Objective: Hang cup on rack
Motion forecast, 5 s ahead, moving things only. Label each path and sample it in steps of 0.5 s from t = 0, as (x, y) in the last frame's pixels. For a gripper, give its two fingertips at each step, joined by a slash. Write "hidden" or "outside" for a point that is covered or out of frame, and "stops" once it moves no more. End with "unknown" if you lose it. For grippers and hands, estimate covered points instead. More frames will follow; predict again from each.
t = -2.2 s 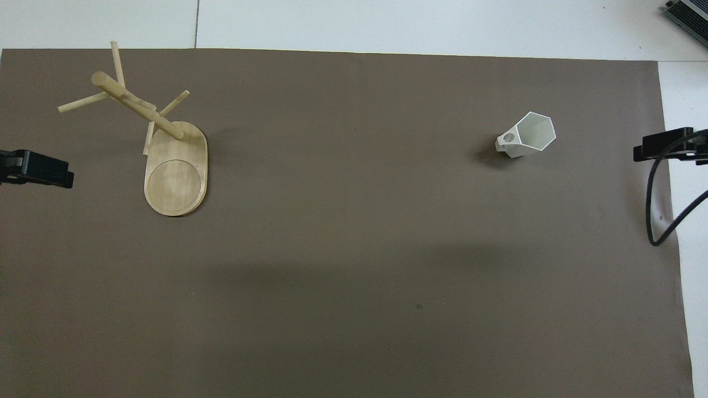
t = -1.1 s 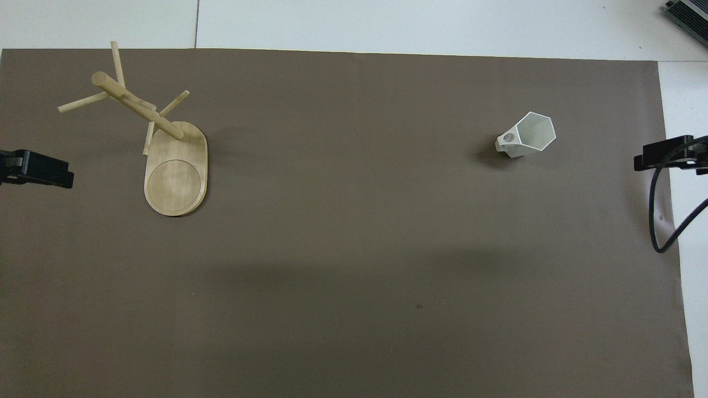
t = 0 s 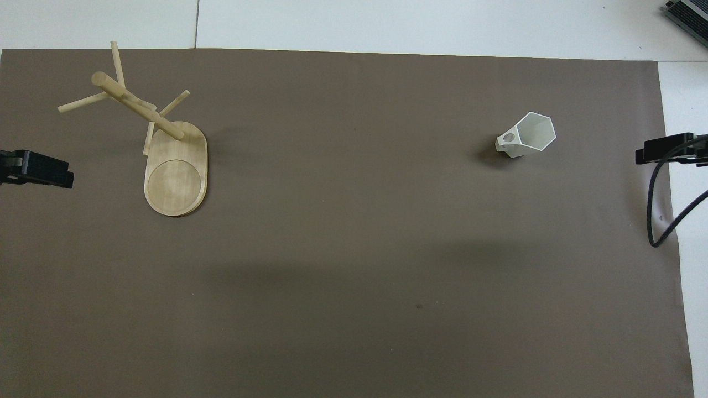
white hexagonal cup: (527, 135) (527, 135) (527, 135) (527, 135) (527, 135) (527, 135) (527, 135) (529, 133) (531, 133) (521, 129) (503, 123)
robot's left gripper: (65, 181)/outside (65, 181)/outside (65, 181)/outside (65, 181)/outside (65, 181)/outside (65, 181)/outside (65, 181)/outside (65, 181)/outside (65, 181)/outside (66, 192)/(0, 190) (73, 194)/(6, 193)
robot's right gripper: (699, 159)/(641, 157) (645, 160)/(596, 159) (603, 147)/(560, 146) (578, 135)/(538, 136) (571, 133)/(532, 134) (569, 134)/(531, 134) (569, 126)/(537, 128) (562, 126)/(541, 127) (551, 128)/(549, 128) (546, 129)/(545, 129) (524, 116)/(523, 116)

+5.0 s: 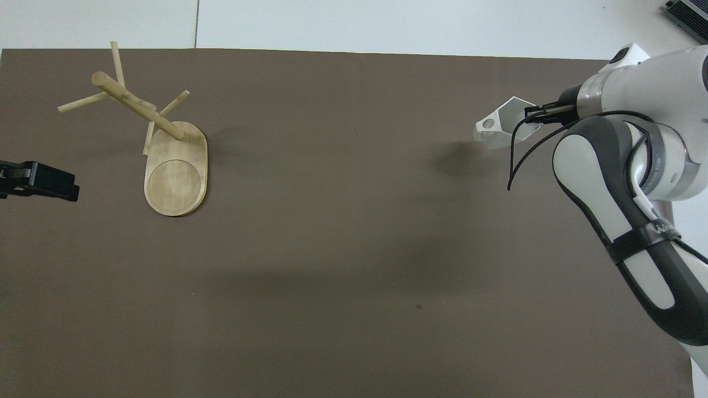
white hexagonal cup: (508, 123) (460, 124) (426, 125) (372, 132) (307, 142) (287, 131) (266, 127) (259, 134) stops
robot's left gripper: (71, 194)/(4, 193) (93, 193)/(26, 196) (108, 187)/(44, 201) (139, 161)/(92, 201) (177, 133)/(161, 192) (209, 125)/(212, 178) (233, 119)/(241, 168) (238, 120)/(246, 169) (242, 128)/(248, 166) stops
robot's right gripper: (529, 116)/(528, 117) (481, 119)/(479, 119) (449, 117)/(447, 117) (398, 131)/(396, 131) (334, 144)/(332, 143) (317, 127)/(316, 127) (295, 134)/(294, 133) (287, 141)/(286, 140) stops

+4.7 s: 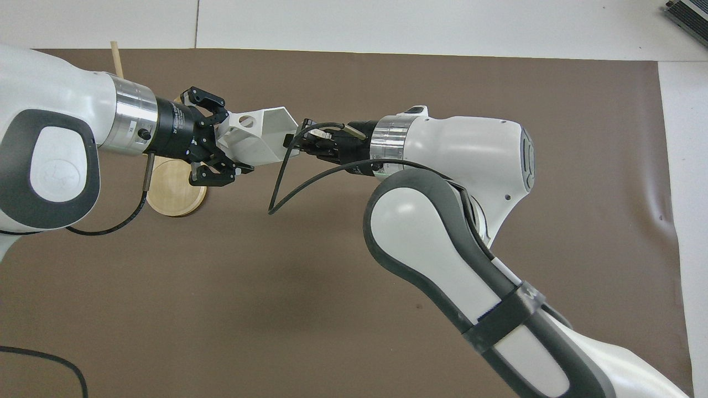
white hexagonal cup: (259, 136) (262, 138) (263, 139) (261, 137) (233, 132) (203, 126) (187, 122) (177, 118) (169, 115) (162, 114) (160, 114)
robot's left gripper: (242, 129)/(248, 166) (247, 131)/(252, 169) (247, 131)/(253, 169) (239, 131)/(247, 167) (203, 133)/(218, 163) (179, 139)/(201, 161) (162, 141)/(189, 157) (159, 139)/(187, 151) (151, 137)/(181, 146) (149, 137)/(179, 143) (146, 140)/(176, 145)
robot's right gripper: (288, 142)/(286, 141) (291, 145)/(279, 138) (308, 152)/(272, 131) (349, 131)/(311, 117) (430, 114)/(391, 110) (518, 117)/(473, 121) (568, 123)/(520, 125) (614, 132)/(562, 132) (656, 141)/(598, 139) (684, 145)/(629, 136) (685, 158)/(629, 151)

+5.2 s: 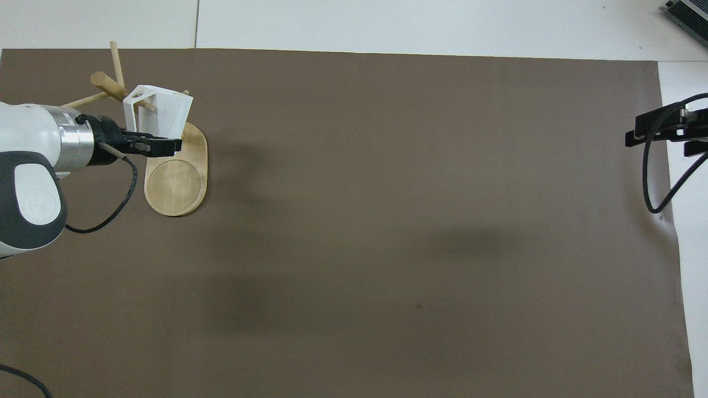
robot's left gripper: (145, 139)/(175, 144) (142, 137)/(173, 140) (141, 136)/(173, 140) (136, 137)/(170, 142) (95, 142)/(138, 159) (106, 139)/(134, 182) (125, 157)/(114, 210) (121, 177)/(80, 213) (97, 199)/(40, 207) (67, 187)/(4, 188) (54, 187)/outside
robot's right gripper: (692, 159)/(636, 153) (684, 170)/(630, 165) (674, 178)/(621, 172) (681, 170)/(627, 168) stops

